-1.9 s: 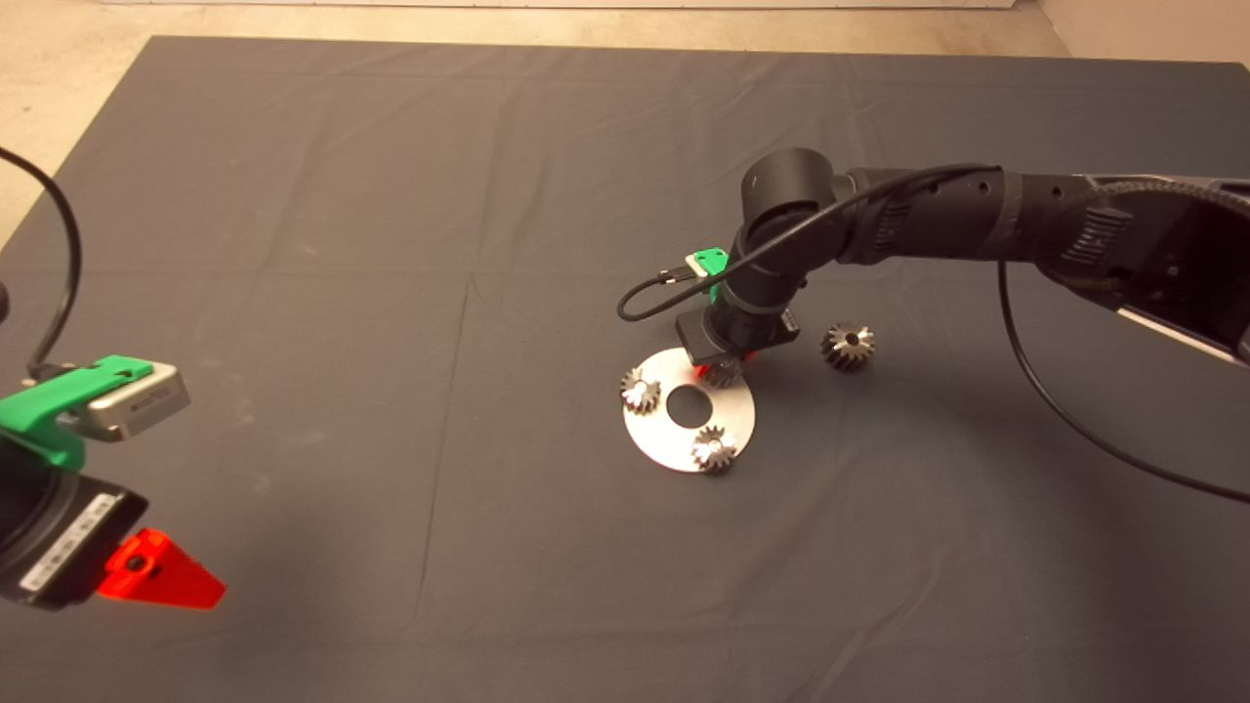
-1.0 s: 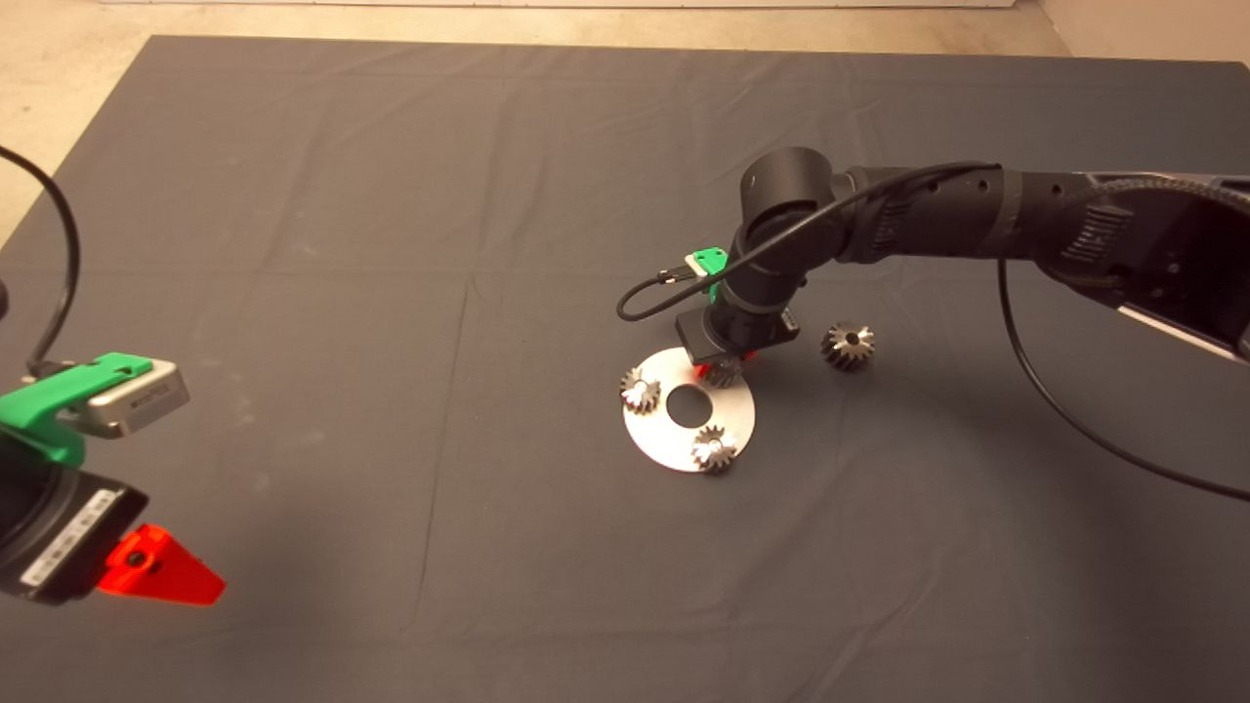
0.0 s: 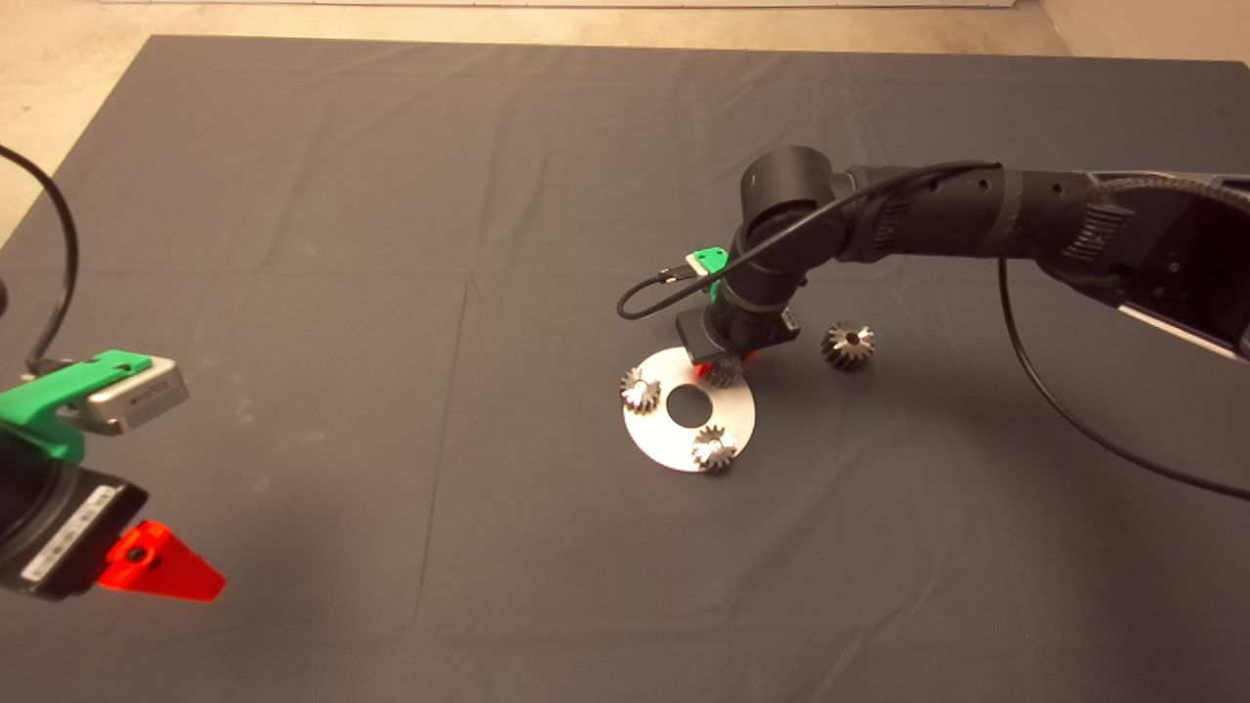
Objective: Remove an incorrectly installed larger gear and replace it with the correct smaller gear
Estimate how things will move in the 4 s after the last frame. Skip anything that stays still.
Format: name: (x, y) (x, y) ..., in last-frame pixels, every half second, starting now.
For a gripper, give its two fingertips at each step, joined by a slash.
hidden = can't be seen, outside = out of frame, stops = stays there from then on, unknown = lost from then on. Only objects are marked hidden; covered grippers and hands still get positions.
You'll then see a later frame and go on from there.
robot's left gripper: (88, 555)/(210, 583) (88, 555)/(210, 583) (88, 555)/(210, 583) (90, 552)/(212, 579) (90, 552)/(212, 579) (91, 551)/(212, 579) (90, 548)/(213, 574) (97, 542)/(223, 561) (135, 558)/(267, 579)
robot's right gripper: (708, 373)/(737, 366) (705, 372)/(735, 364) (704, 361)/(736, 353) (702, 344)/(736, 334) (708, 325)/(746, 314) (707, 301)/(758, 287) (756, 274)/(819, 258) (916, 306)/(986, 291) (893, 418)/(967, 396)

